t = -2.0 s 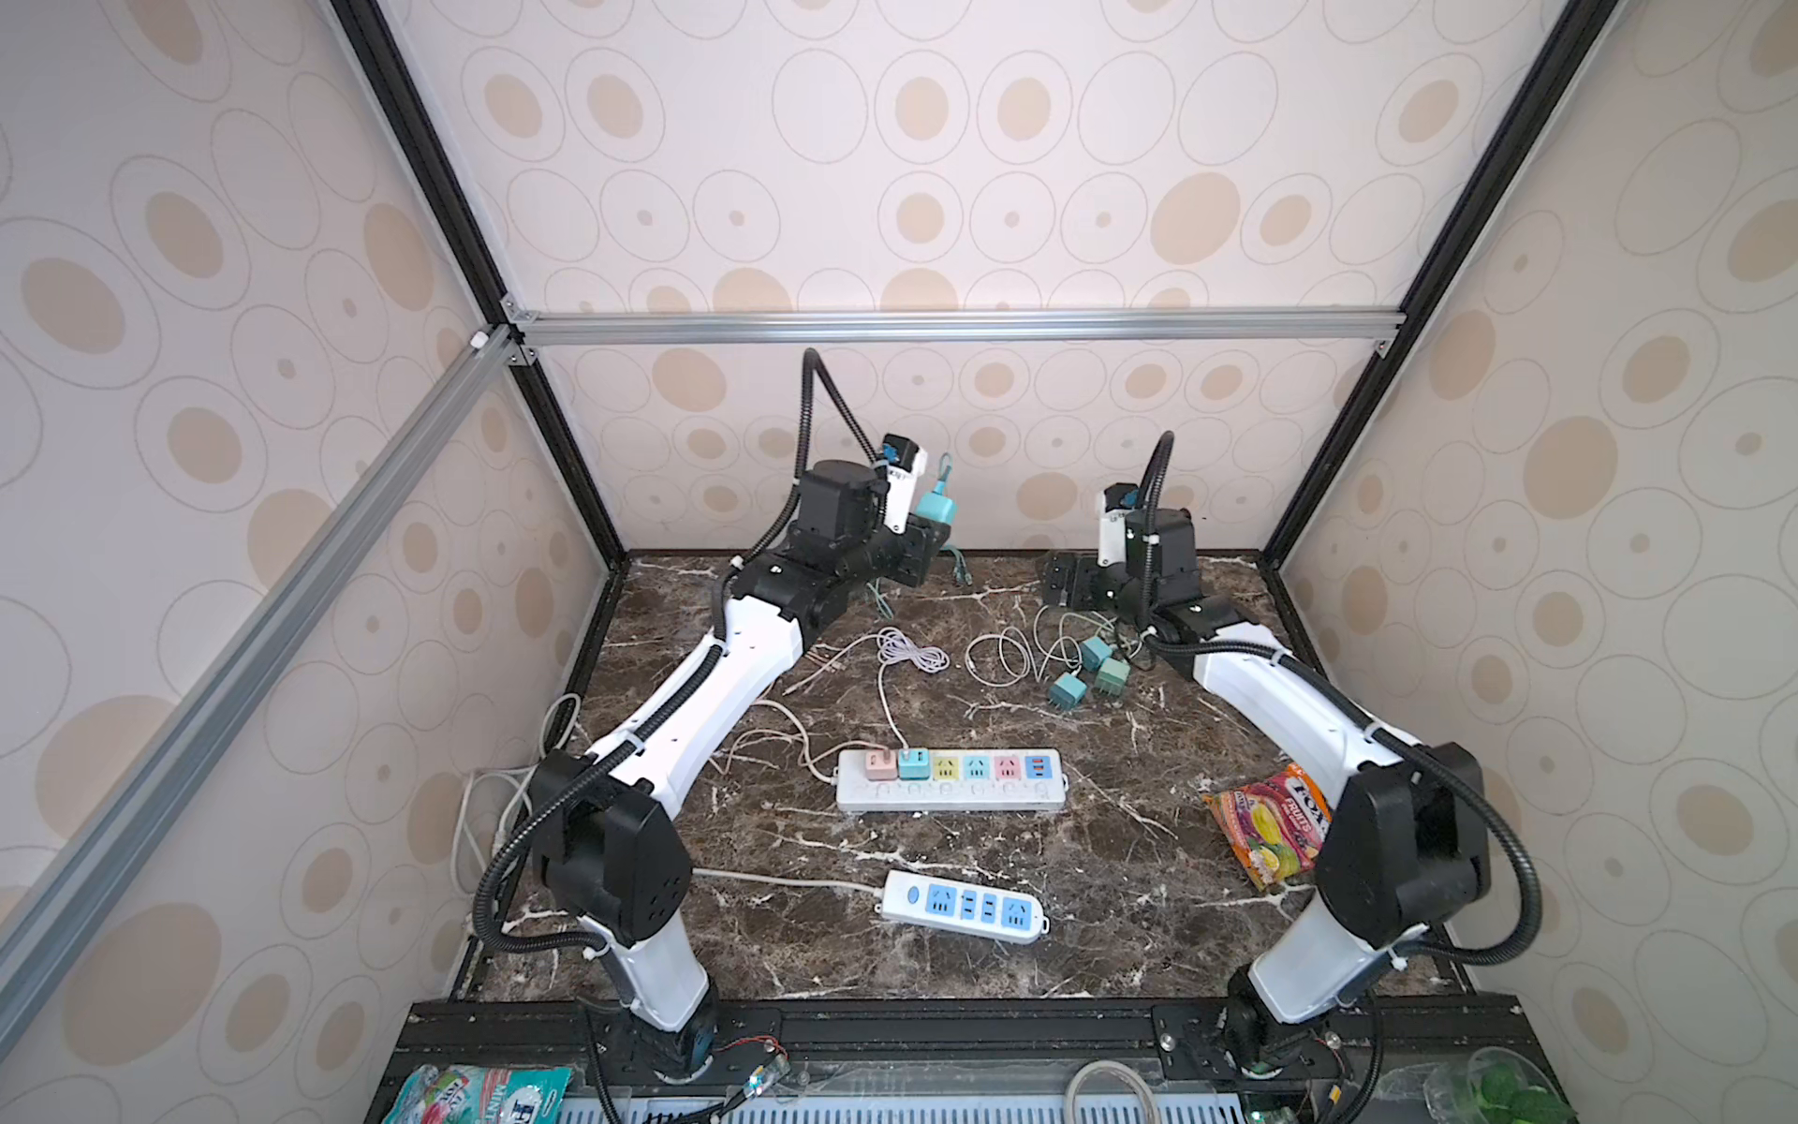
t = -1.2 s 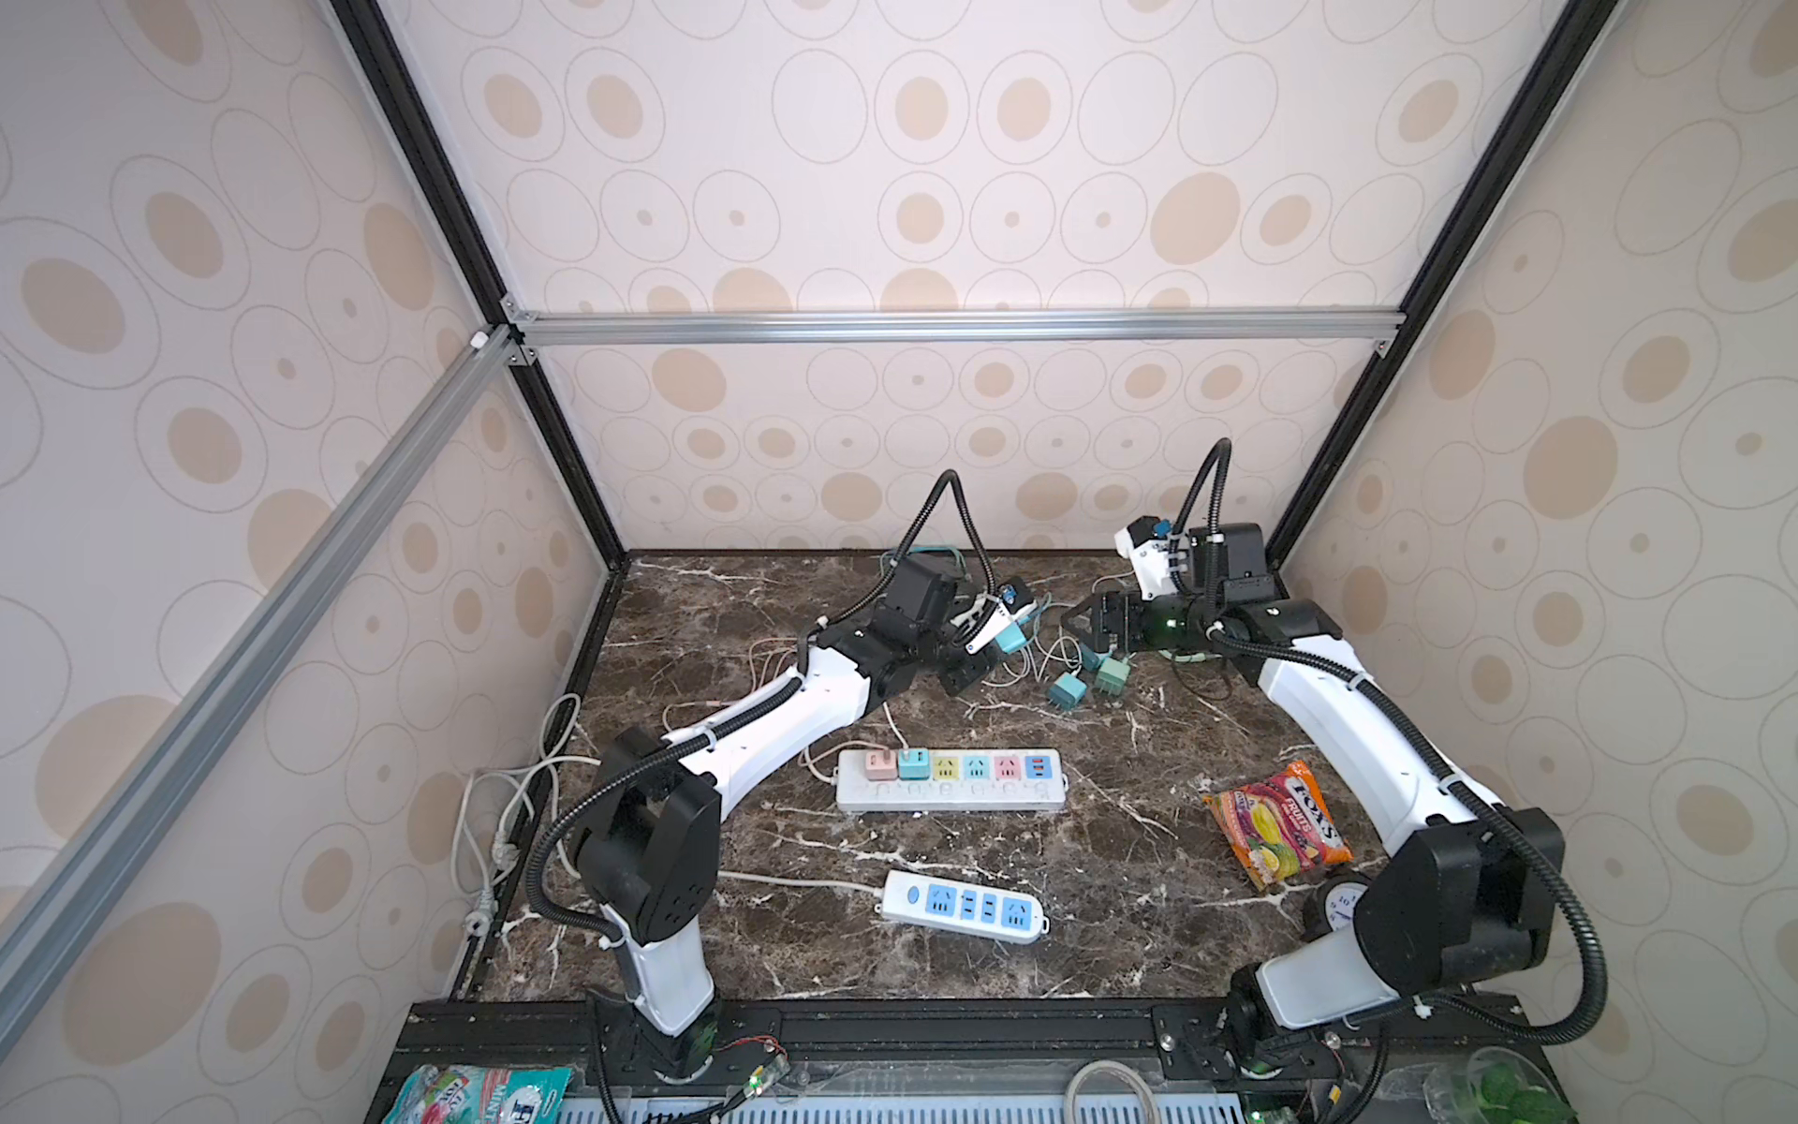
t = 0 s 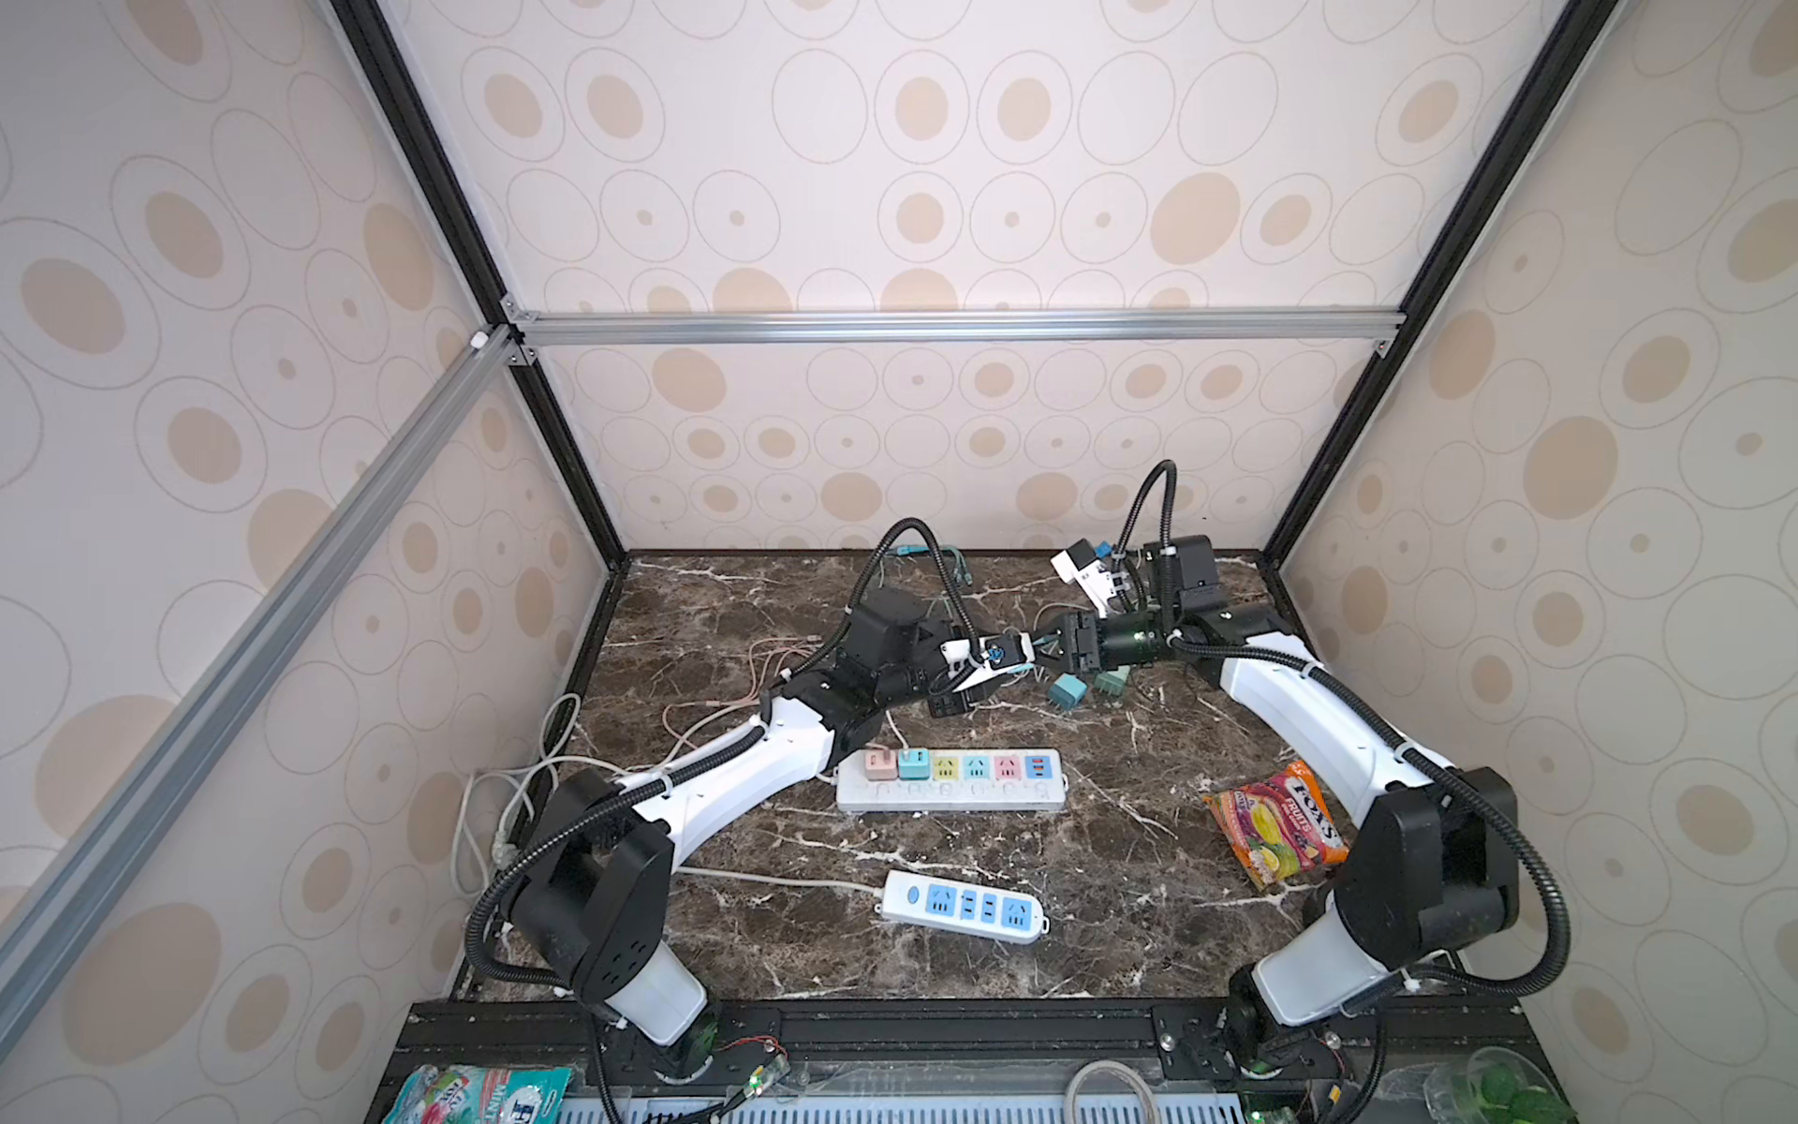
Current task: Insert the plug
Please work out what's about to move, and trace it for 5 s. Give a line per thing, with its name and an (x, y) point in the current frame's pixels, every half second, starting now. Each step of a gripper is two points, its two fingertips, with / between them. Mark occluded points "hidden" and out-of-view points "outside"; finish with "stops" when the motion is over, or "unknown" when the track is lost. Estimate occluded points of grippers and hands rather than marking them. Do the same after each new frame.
teal charger plug with teal cable: (1014, 666) (1017, 666) (1023, 672) (1014, 677) (967, 752) (955, 765) (951, 763) (947, 762) hidden (950, 770) (950, 770)
robot's left gripper: (1005, 642)/(1012, 674) (1008, 646)/(1015, 680) (993, 622)/(1017, 692) (915, 584)/(978, 643) (778, 600)/(864, 603) (681, 646)/(763, 616) (675, 657)/(754, 625) (685, 658)/(763, 628) (689, 657)/(766, 629) (709, 654)/(785, 631) (751, 633)/(826, 617)
robot's right gripper: (1013, 652)/(1025, 651) (1015, 657)/(1020, 655) (1018, 659)/(1025, 656) (1010, 676)/(1019, 668) (961, 765)/(962, 750) (946, 757)/(945, 741) (944, 764)/(941, 748) (941, 768)/(939, 752) (938, 785)/(935, 754) (983, 819)/(980, 753) (1043, 722)/(1088, 681)

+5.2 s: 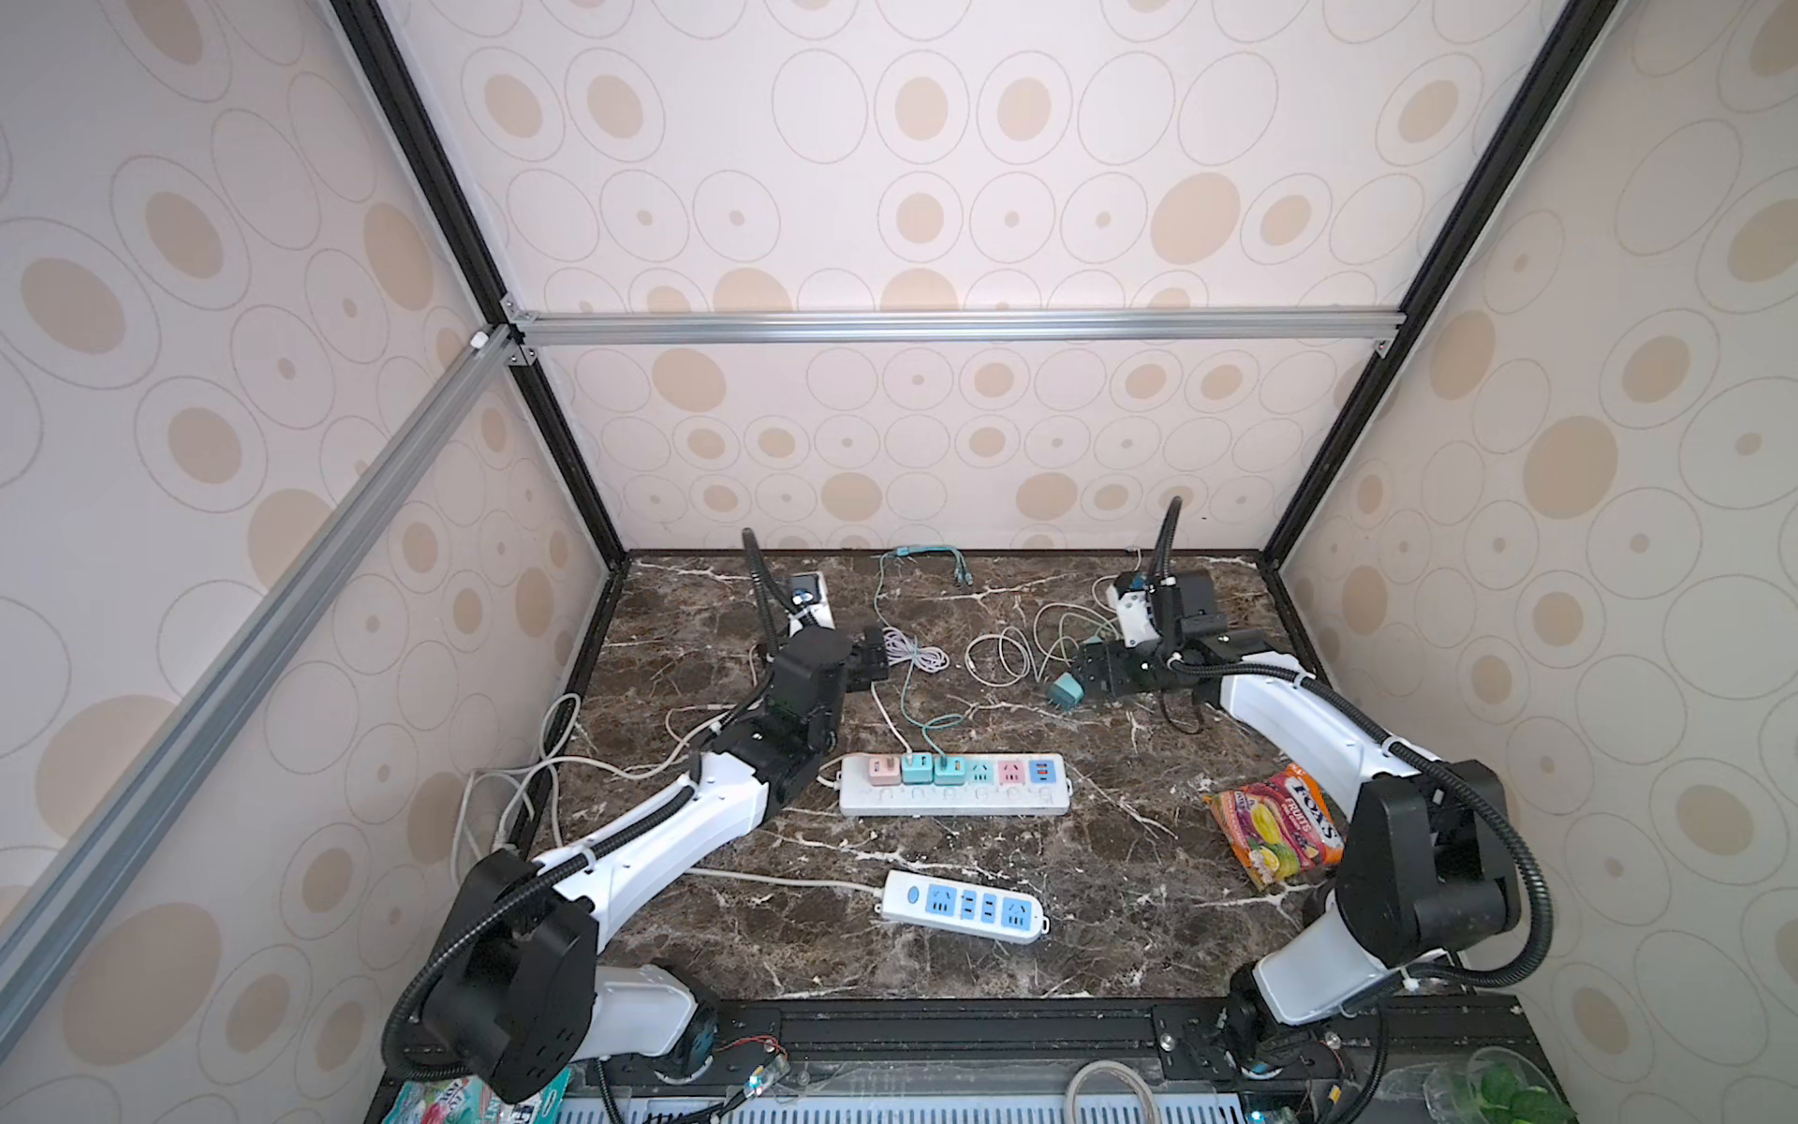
light green charger plug: hidden hidden (1113, 674) hidden hidden (1083, 656) (1050, 658) (1029, 664) (1011, 666) (1006, 666) (1045, 562)
teal charger plug with white cable: (1096, 652) (1096, 652) (1096, 652) (1090, 652) (1080, 654) (1062, 665) (1045, 680) (1045, 680) hidden hidden (1051, 672)
robot's left gripper: (797, 626)/(872, 617) (848, 631)/(921, 633) (845, 632)/(918, 634) (853, 635)/(926, 643) (949, 644)/(1012, 668) (1000, 615)/(1051, 643) (1014, 626)/(1049, 650) (968, 597)/(1008, 633) (993, 656)/(1015, 682) (1011, 660)/(1016, 665) (1040, 555)/(1048, 562)
robot's right gripper: (1075, 667)/(1134, 659) (1104, 678)/(1149, 693) (1094, 672)/(1133, 682) (1109, 679)/(1134, 686) (1127, 665)/(1154, 669) (1072, 671)/(1097, 660) (1046, 677)/(1068, 655) (1030, 691)/(1047, 665) (1011, 690)/(1026, 662) (1005, 682)/(1021, 655) (1031, 666)/(1070, 627)

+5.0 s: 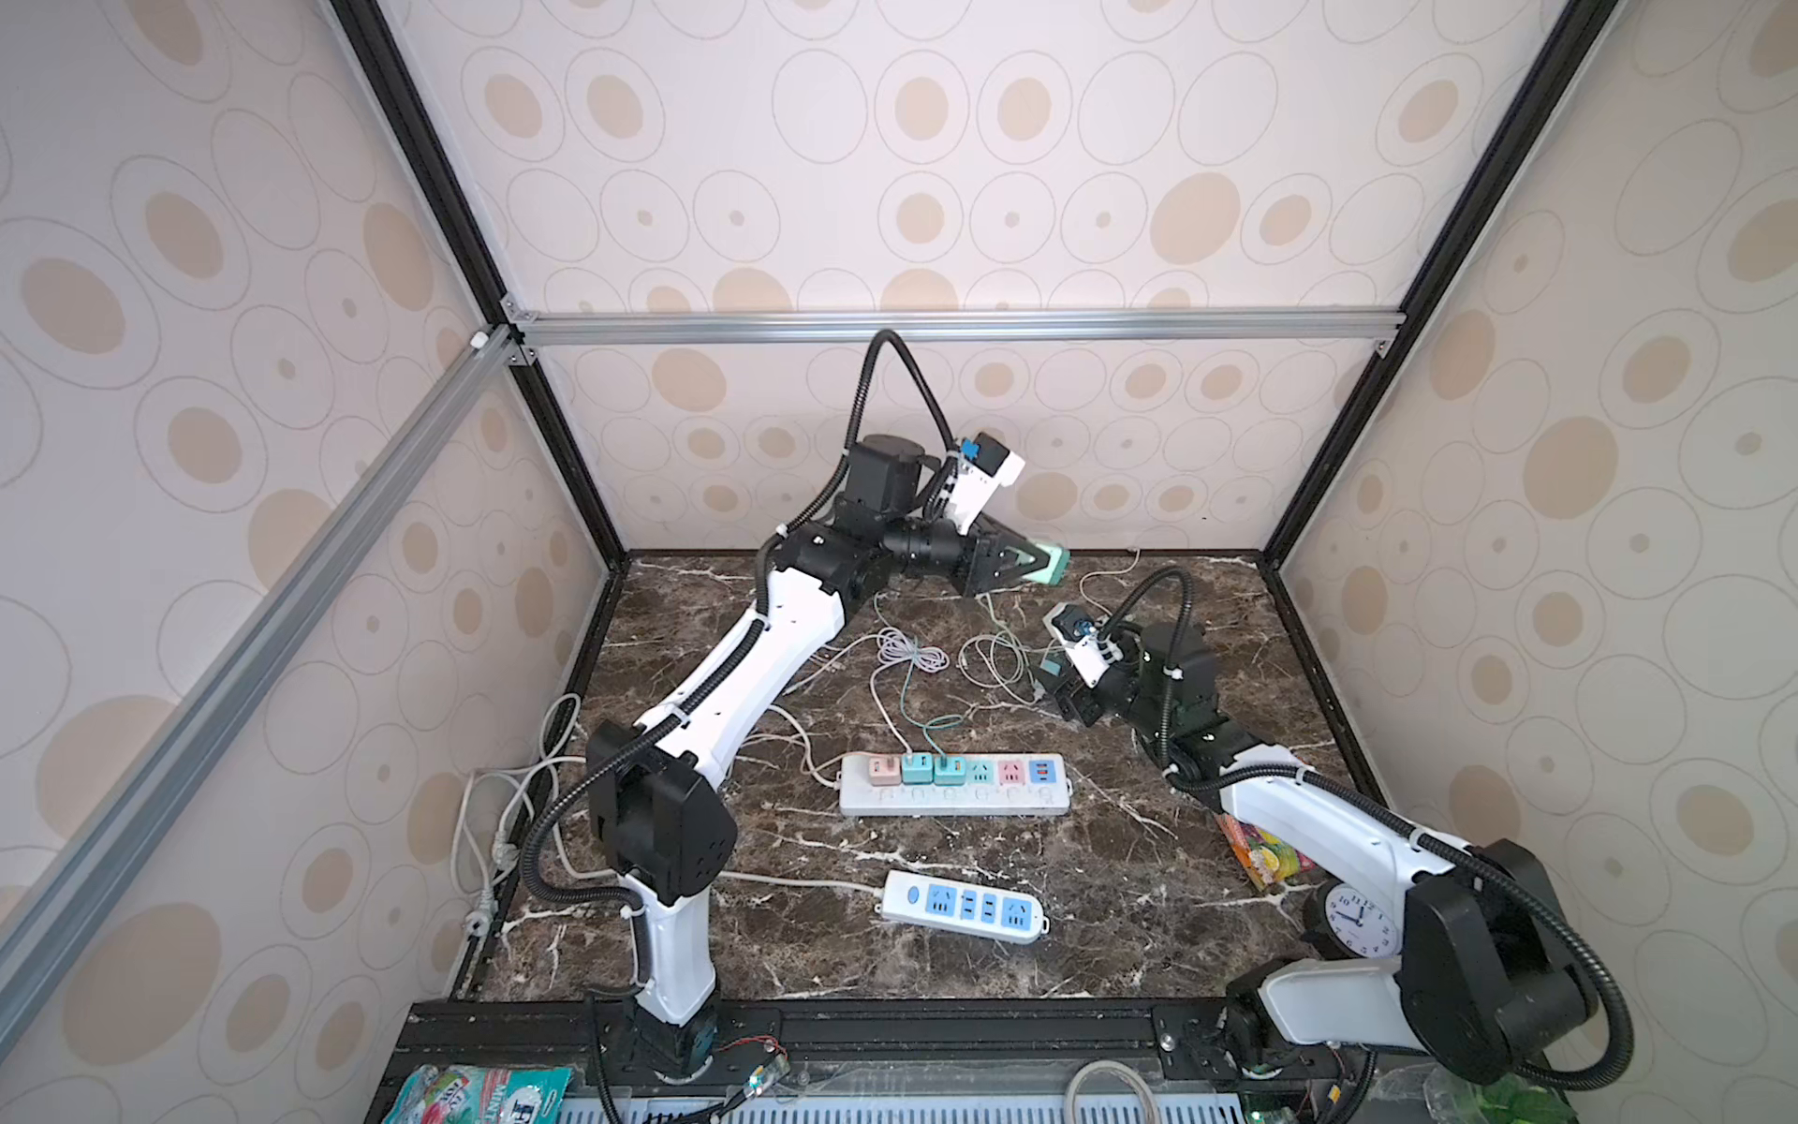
light green charger plug: (1045, 562) (1068, 527) (1076, 491) (1060, 486) (1053, 509) (1030, 487) (937, 431) (866, 428) (877, 476) (877, 478) (919, 528)
robot's left gripper: (1040, 555)/(1048, 563) (1066, 506)/(1074, 513) (1071, 481)/(1078, 490) (1047, 481)/(1057, 492) (1042, 496)/(1053, 506) (1038, 495)/(1049, 504) (894, 369)/(914, 372) (863, 457)/(881, 459) (870, 473)/(887, 476) (873, 477)/(890, 480) (903, 508)/(919, 514)
robot's right gripper: (1031, 666)/(1070, 627) (1014, 655)/(1062, 616) (1063, 589)/(1076, 586) (1156, 453)/(1156, 453) (1305, 405)/(1306, 405) (1269, 369)/(1269, 369) (1074, 313)/(1074, 313) (963, 533)/(999, 516) (993, 602)/(1036, 551) (1032, 655)/(1085, 608) (1077, 659)/(1145, 631)

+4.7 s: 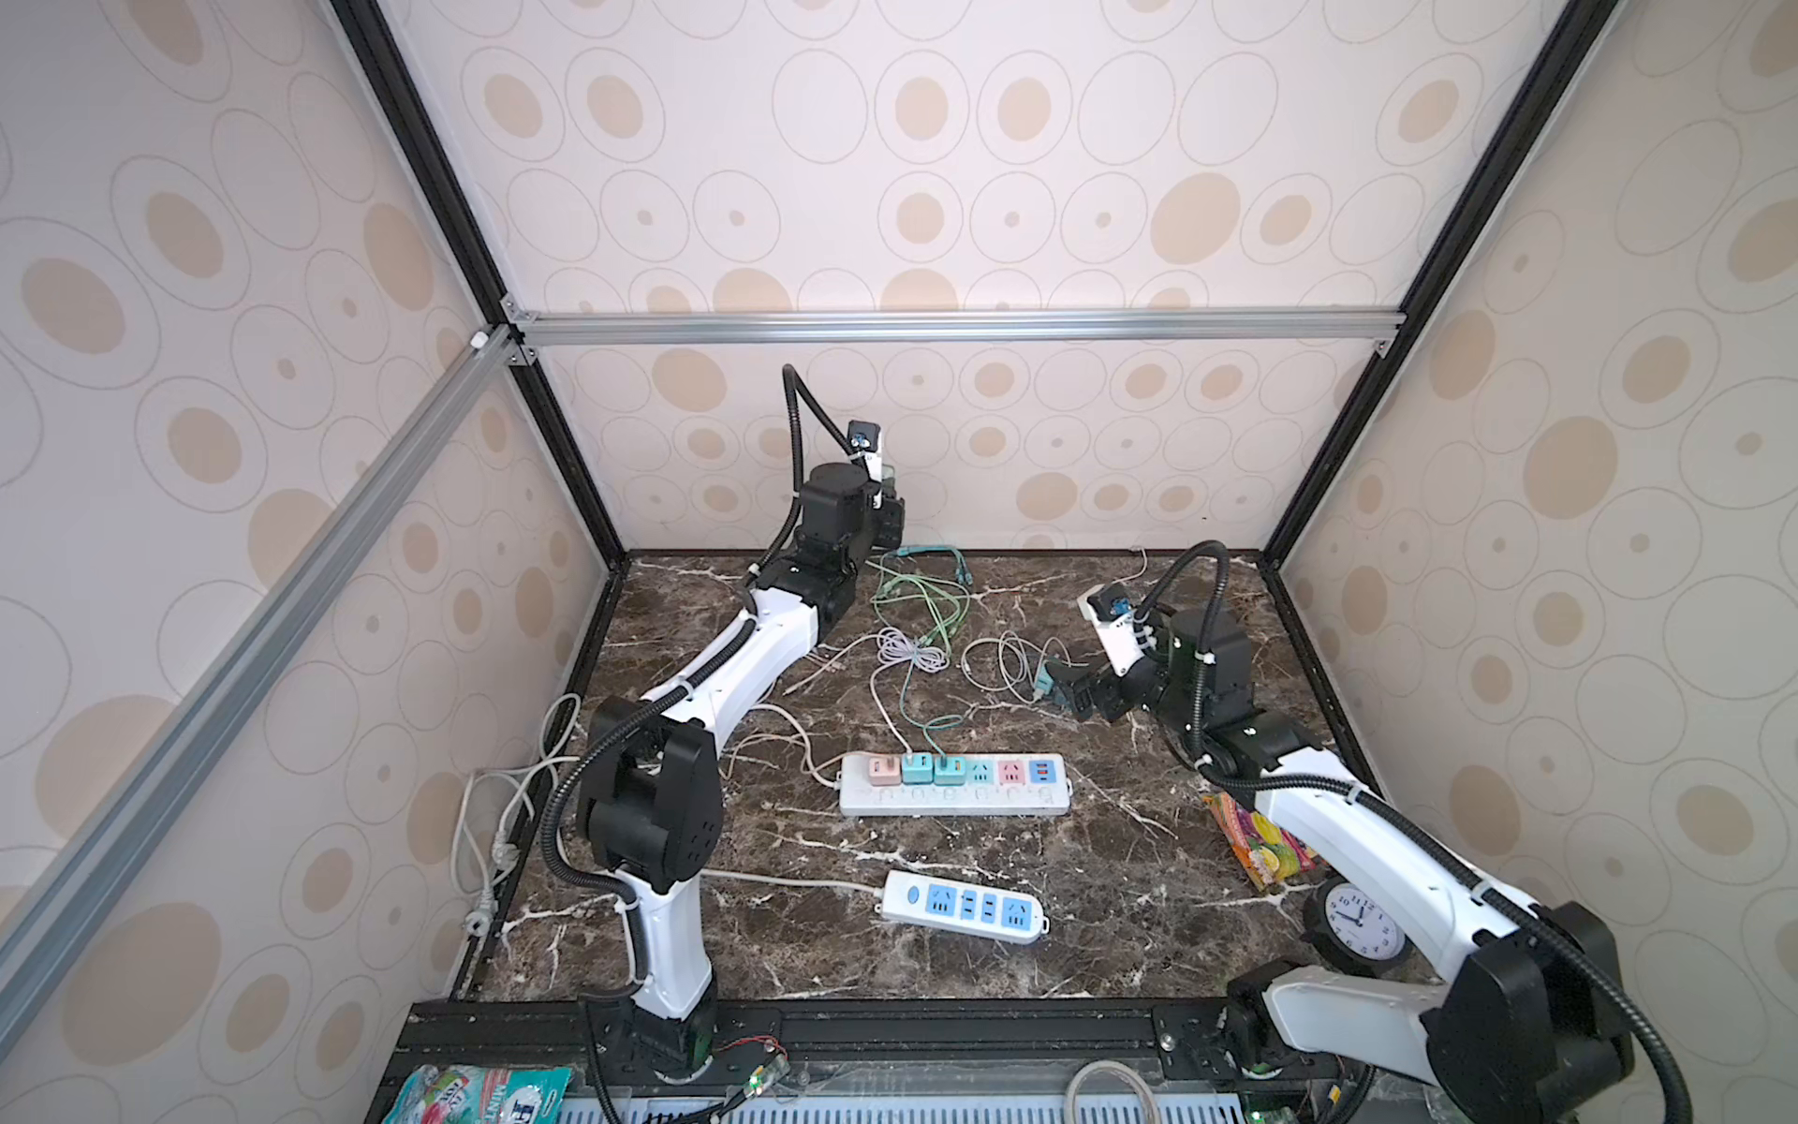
light green charger plug: (877, 478) (941, 553) (974, 629) hidden hidden hidden hidden hidden hidden hidden hidden
robot's left gripper: (874, 478)/(892, 481) (930, 537)/(944, 546) (986, 624)/(994, 638) (1010, 677)/(1015, 693) (1012, 722)/(1015, 739) (1002, 747)/(1003, 765) (996, 753)/(995, 770) stops
robot's right gripper: (1048, 664)/(1107, 621) (1088, 653)/(1160, 631) (1092, 653)/(1165, 637) (1071, 681)/(1136, 655) (1086, 697)/(1154, 673) stops

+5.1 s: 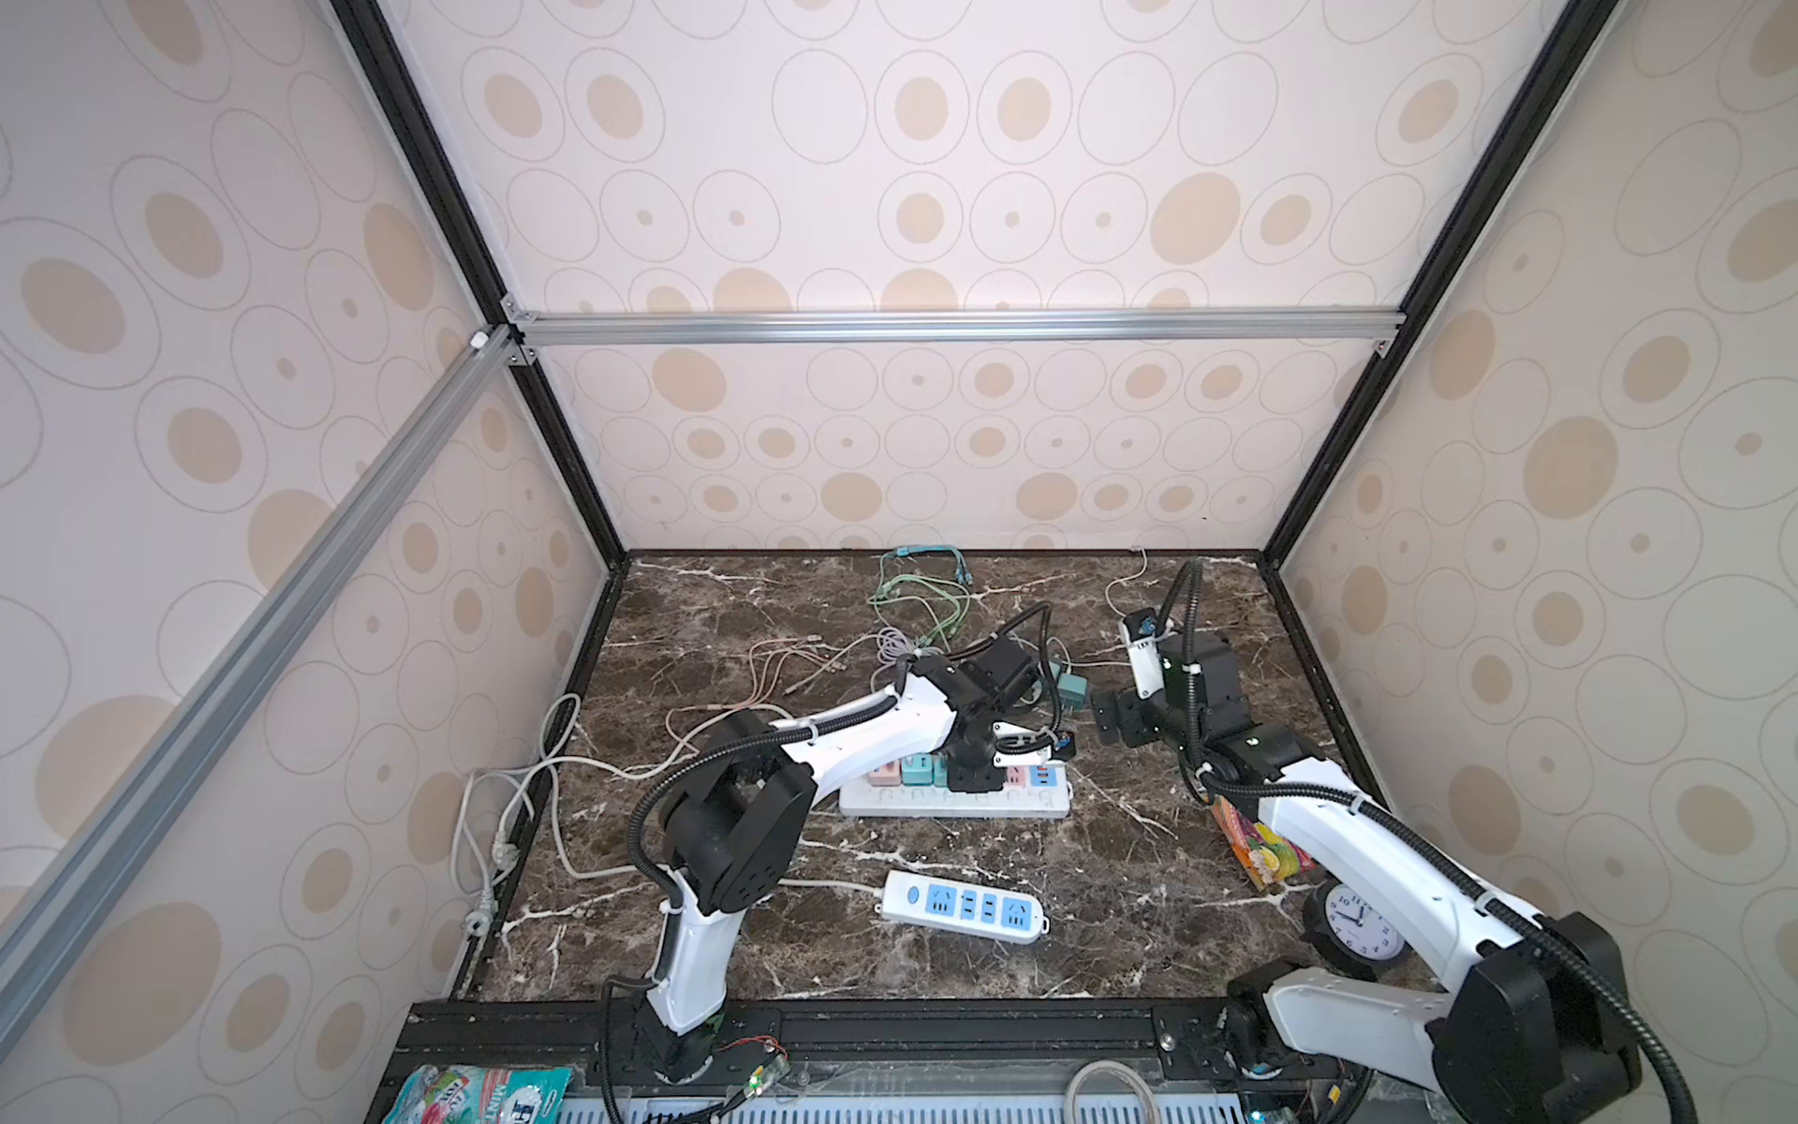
teal charger plug with teal cable: (950, 770) (950, 770) (950, 770) (950, 770) (946, 764) (929, 739) (926, 723) (923, 707) stops
light green charger plug: hidden (980, 770) (980, 770) (980, 770) (977, 764) (960, 736) (957, 720) (954, 704) stops
large power strip with coloured sockets: (955, 787) (955, 784) (955, 784) (955, 784) (951, 778) (932, 753) (930, 738) (928, 723) stops
robot's left gripper: (987, 764)/(987, 781) (1010, 665)/(1024, 739) (849, 691)/(919, 717) (800, 815)/(849, 797) (834, 801)/(864, 785) (825, 762)/(845, 751) (809, 725)/(835, 715) (790, 739)/(835, 725) (758, 764)/(818, 740) (751, 767)/(809, 739) (740, 771)/(802, 743)
robot's right gripper: (1095, 692)/(1165, 671) (1104, 703)/(1176, 699) (1075, 761)/(1117, 774) (1063, 813)/(1091, 818) (1044, 811)/(1068, 811) (1012, 766)/(1032, 765) (979, 736)/(1001, 736) (1001, 745)/(1045, 743) (983, 826)/(1017, 771) (963, 946)/(964, 870) (971, 901)/(970, 860)

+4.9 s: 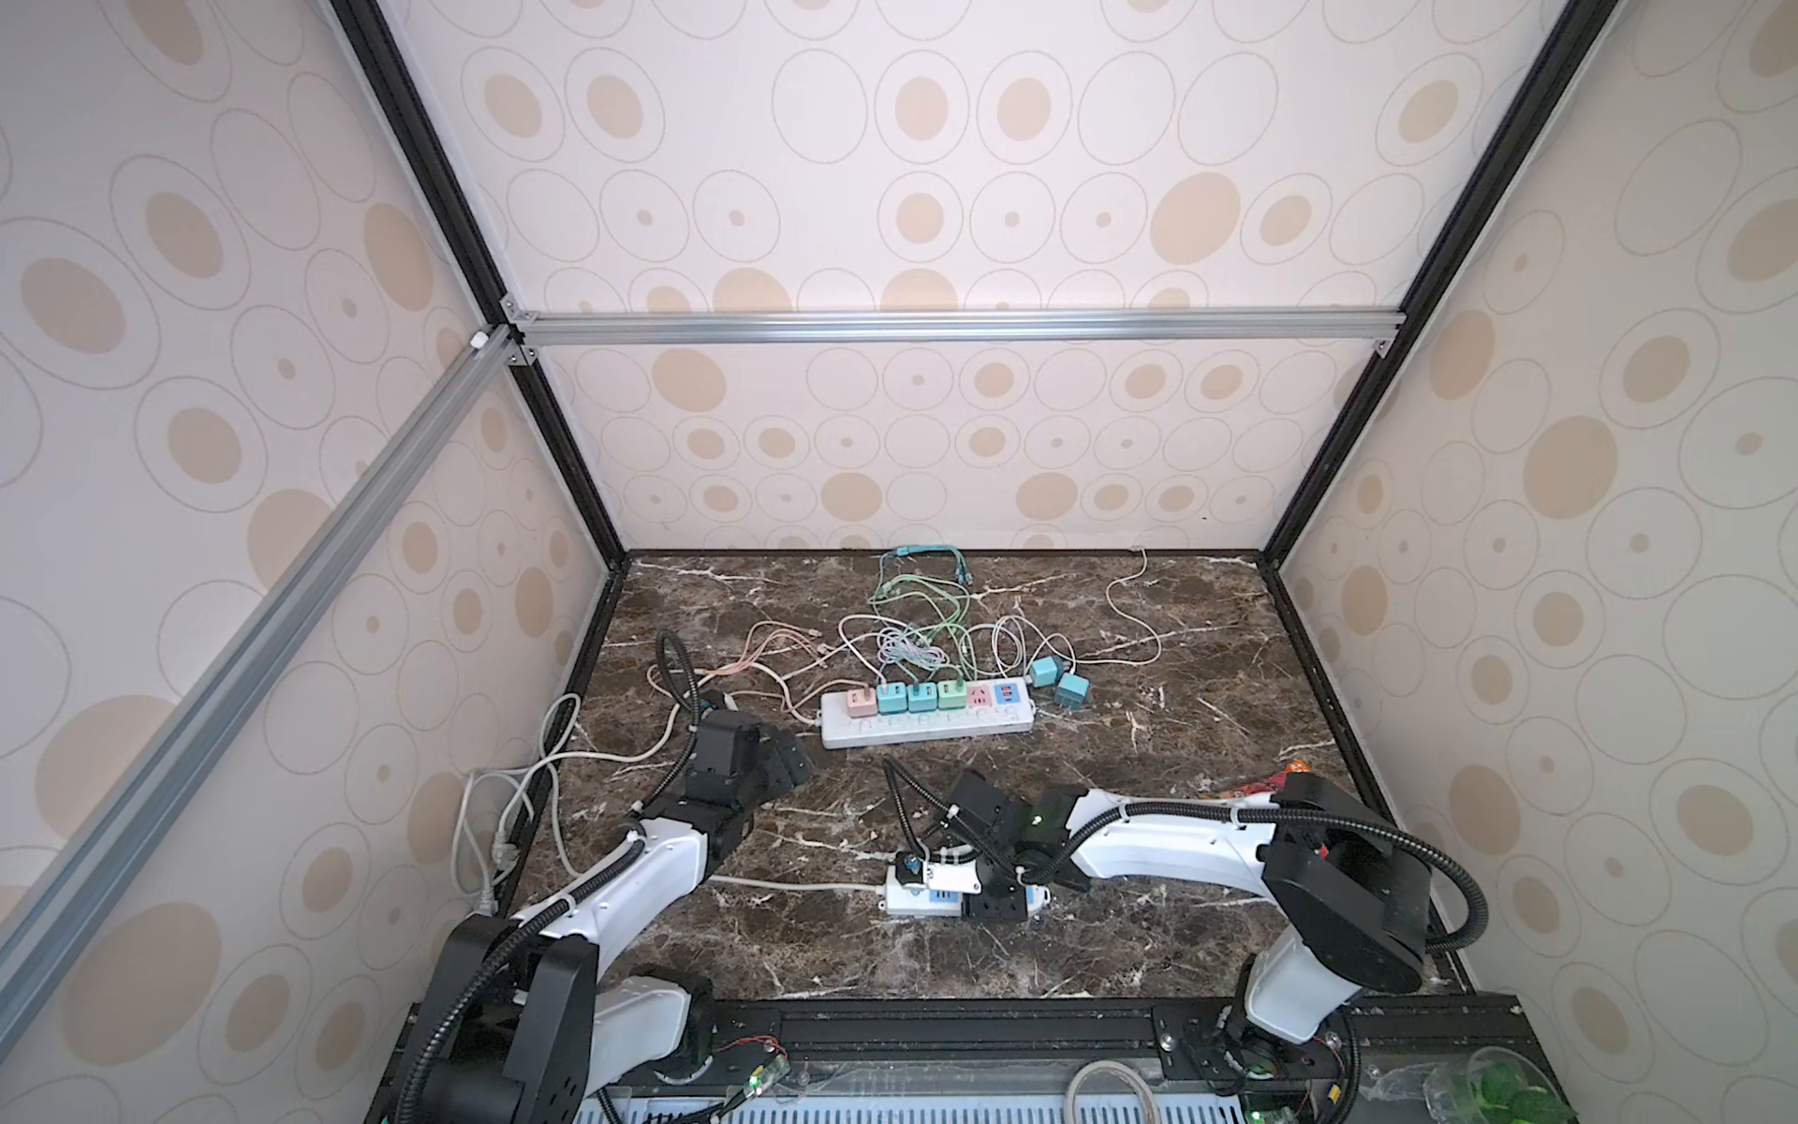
teal charger plug with white cable: (1070, 691) (1070, 691) (1070, 691) (1070, 691) (1070, 691) (1070, 691) hidden hidden hidden (1166, 643) (1112, 660)
teal charger plug with white cable: (1042, 672) (1042, 672) (1042, 672) (1042, 672) (1042, 672) (1042, 672) (1042, 672) (1046, 673) (1065, 677) (1084, 682) hidden
small power strip with blue sockets: (966, 891) (1006, 839) (1014, 824) stops
robot's left gripper: (738, 774)/(799, 745) (763, 766)/(829, 743) (751, 759)/(817, 734) (757, 750)/(823, 727) (836, 712)/(906, 709) (837, 710)/(908, 705) (831, 714)/(902, 709) (823, 718)/(894, 712) (843, 706)/(913, 703) (909, 657)/(978, 668) (1005, 657)/(1055, 684)
robot's right gripper: (966, 911)/(965, 871) (1010, 856)/(1008, 818) (1019, 848)/(1011, 798) (1023, 851)/(1018, 776) (1068, 693)/(1130, 660) (1080, 661)/(1129, 669) (1050, 690)/(1094, 697) (1080, 698)/(1104, 702) (1220, 666)/(1250, 671) (1179, 647)/(1210, 642) (1093, 670)/(1115, 649)

